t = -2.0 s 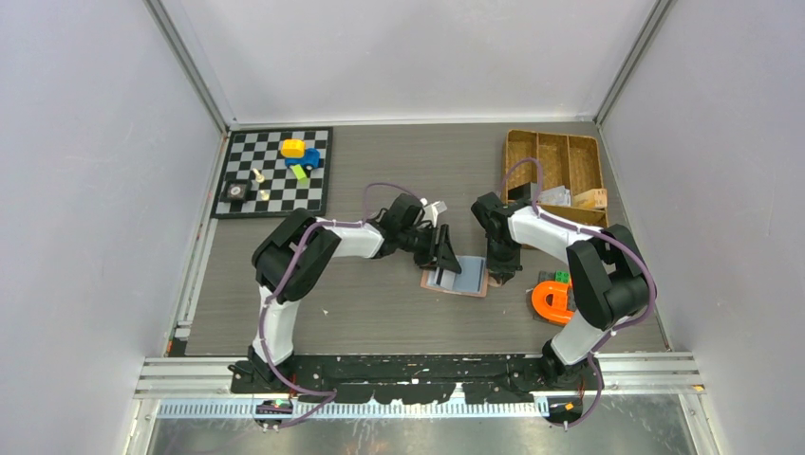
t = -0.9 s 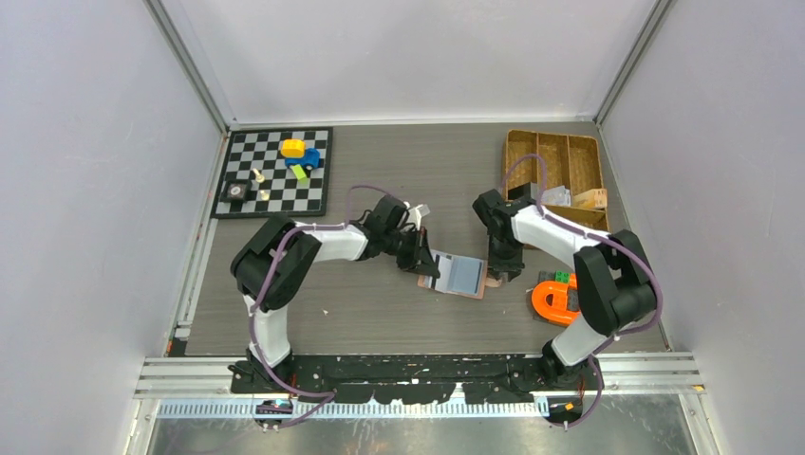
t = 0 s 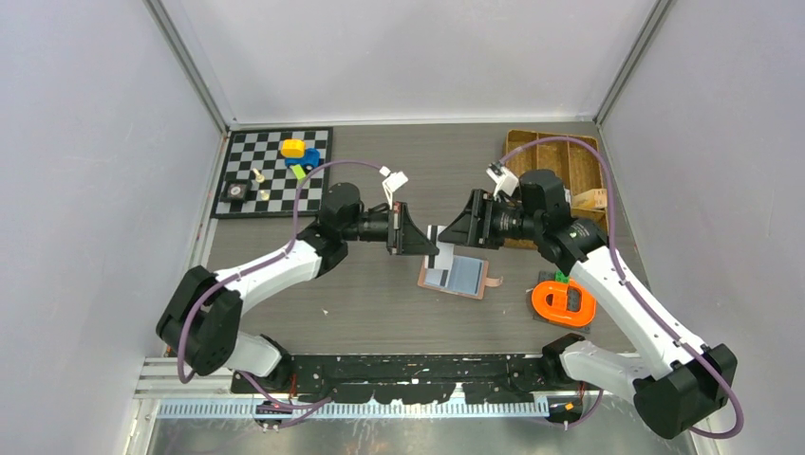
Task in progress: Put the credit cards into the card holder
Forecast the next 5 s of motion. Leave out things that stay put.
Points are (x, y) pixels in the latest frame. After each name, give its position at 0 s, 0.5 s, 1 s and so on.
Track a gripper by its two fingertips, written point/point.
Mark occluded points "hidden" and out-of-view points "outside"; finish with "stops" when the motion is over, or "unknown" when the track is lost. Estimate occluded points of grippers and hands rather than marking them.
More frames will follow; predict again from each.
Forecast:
brown leather card holder: (453, 274) (453, 274) (453, 274) (453, 274) (451, 273) (443, 273) (428, 272) stops
silver credit card with black stripe: (450, 273) (450, 273) (450, 273) (450, 273) (449, 272) (441, 271) (427, 270) (425, 270) (425, 270) hidden hidden
silver credit card with black stripe: (439, 248) (435, 246) (428, 246) (417, 253) (411, 259) (413, 266) (420, 273) (418, 275) (419, 273) (422, 270) (423, 268)
robot's left gripper: (438, 250)/(438, 250) (435, 250)/(437, 253) (433, 253)/(433, 254) (413, 259)/(413, 259) (398, 261)/(398, 261) (410, 272)/(411, 272) (419, 278)/(419, 278) (417, 279)/(417, 279) (418, 279)/(418, 279) (420, 275)/(421, 275) (422, 271)/(423, 271)
robot's right gripper: (440, 236)/(456, 239) (439, 238)/(439, 238) (440, 239)/(440, 239) (471, 259)/(489, 265) (477, 278)/(495, 283) (465, 275)/(475, 277) (452, 270)/(460, 271) stops

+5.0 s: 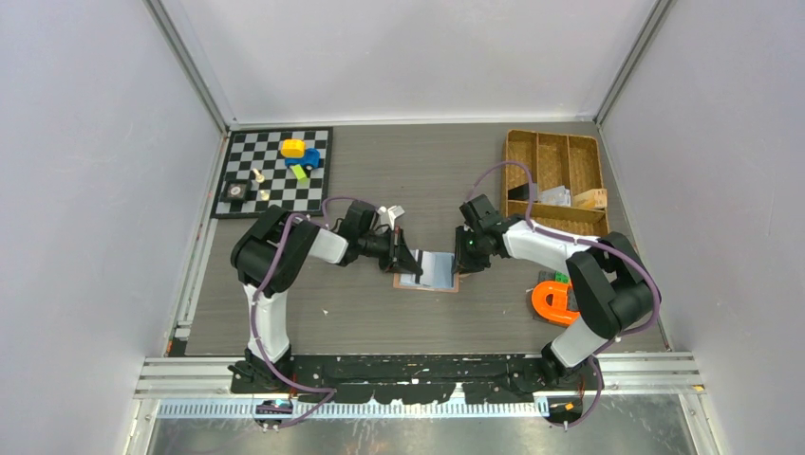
robot's left gripper: (422, 271)/(422, 271) (423, 271)/(423, 271) (427, 272)/(428, 272) (420, 270)/(429, 268) (412, 269)/(425, 268) (418, 271)/(430, 270) (432, 269)/(443, 269) (423, 250)/(438, 252) (416, 261)/(433, 260) (417, 262)/(434, 261) (423, 264)/(439, 262)
robot's right gripper: (453, 271)/(459, 272) (450, 270)/(455, 270) (451, 270)/(455, 270) (454, 270)/(454, 270) (454, 270)/(454, 270) (454, 270)/(454, 270) (454, 269)/(454, 269) (457, 270)/(465, 271) (459, 271)/(476, 273) (467, 268)/(479, 270) (473, 271)/(473, 271)

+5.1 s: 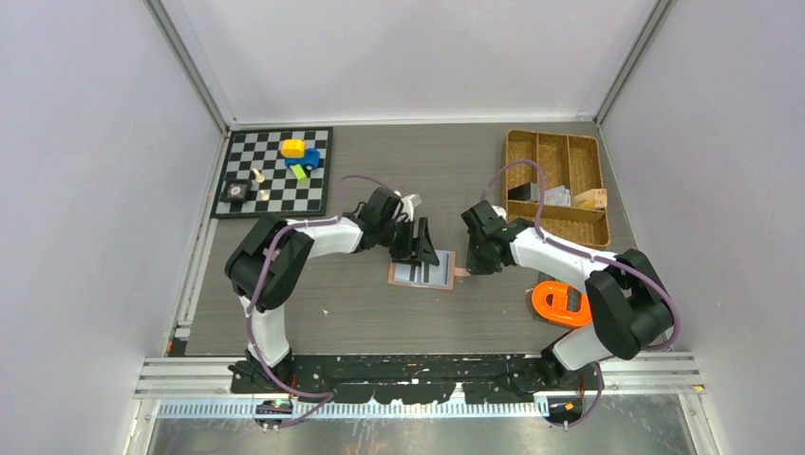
brown leather card holder: (421, 269) (429, 269) (434, 270) (437, 271) (446, 269) (441, 269) stops
silver credit card with black stripe: (429, 268) (436, 268) (442, 269) (444, 270) (452, 267) (448, 267) (443, 268) hidden hidden hidden hidden
silver credit card with black stripe: (419, 266) (425, 268) (430, 269) (433, 270) (442, 269) (439, 269) (435, 269) (434, 271) hidden hidden (436, 269)
robot's left gripper: (423, 264)/(439, 262) (430, 266)/(447, 265) (436, 268)/(453, 268) (434, 267)/(454, 268) (402, 264)/(423, 262) (401, 270)/(415, 267) (406, 274)/(416, 272) (414, 273)/(421, 270) (385, 274)/(397, 270) (373, 270)/(389, 267) (394, 264)/(415, 263)
robot's right gripper: (473, 271)/(473, 271) (474, 271)/(474, 271) (476, 272)/(476, 272) (483, 269)/(483, 269) (487, 257)/(487, 257) (471, 255)/(471, 255) (456, 253)/(456, 253) (429, 254)/(429, 254) (416, 255)/(416, 255) (399, 259)/(415, 261) (453, 229)/(477, 234)

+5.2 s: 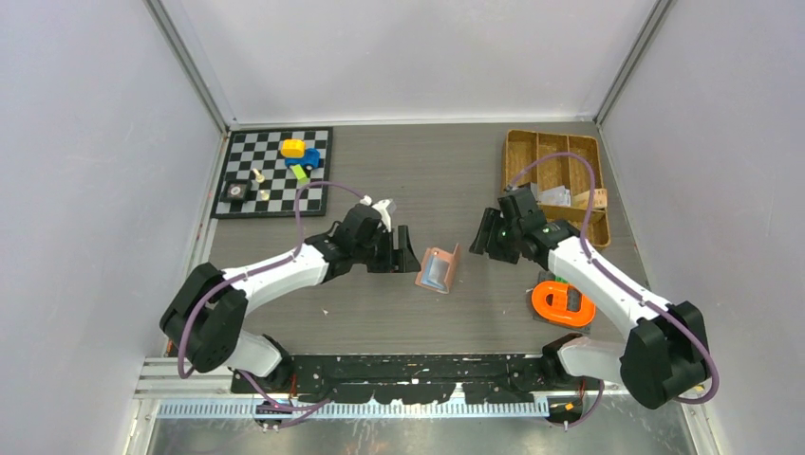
brown leather card holder: (438, 269) (436, 269) (435, 269) (435, 267) (436, 261) (459, 231) (469, 260) (450, 270) stops
robot's left gripper: (397, 267)/(419, 266) (401, 265)/(424, 265) (410, 273)/(428, 273) (420, 273)/(425, 273) (421, 273)/(426, 272) (388, 247)/(410, 245) (365, 257)/(389, 254) (350, 266)/(375, 263) (391, 281)/(415, 279) (412, 269)/(434, 265) (423, 265)/(438, 263)
robot's right gripper: (472, 249)/(490, 255) (441, 268)/(458, 272) (435, 267)/(452, 272) (435, 263)/(448, 271) (435, 262)/(438, 264) (465, 226)/(469, 226) (471, 257)/(476, 256) (429, 265)/(452, 259) (469, 259)/(490, 261) (474, 261)/(485, 265) (473, 261)/(478, 263)

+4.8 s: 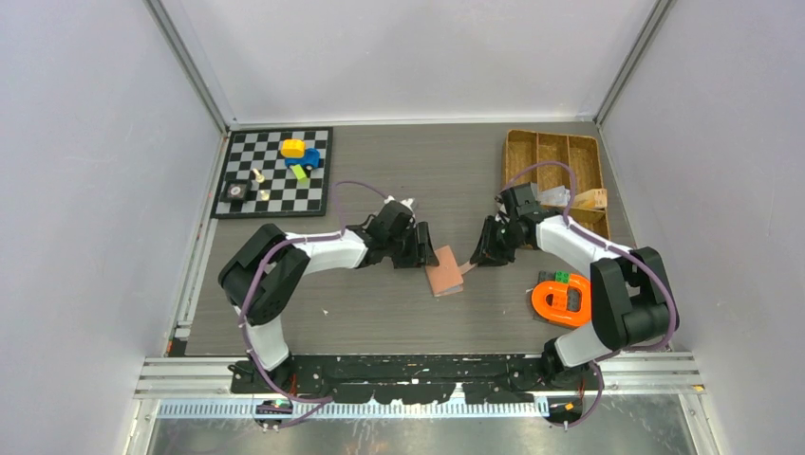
robot's right gripper: (472, 261)/(479, 263) (473, 261)/(473, 261) (461, 262)/(461, 262) (454, 269)/(454, 269) stops

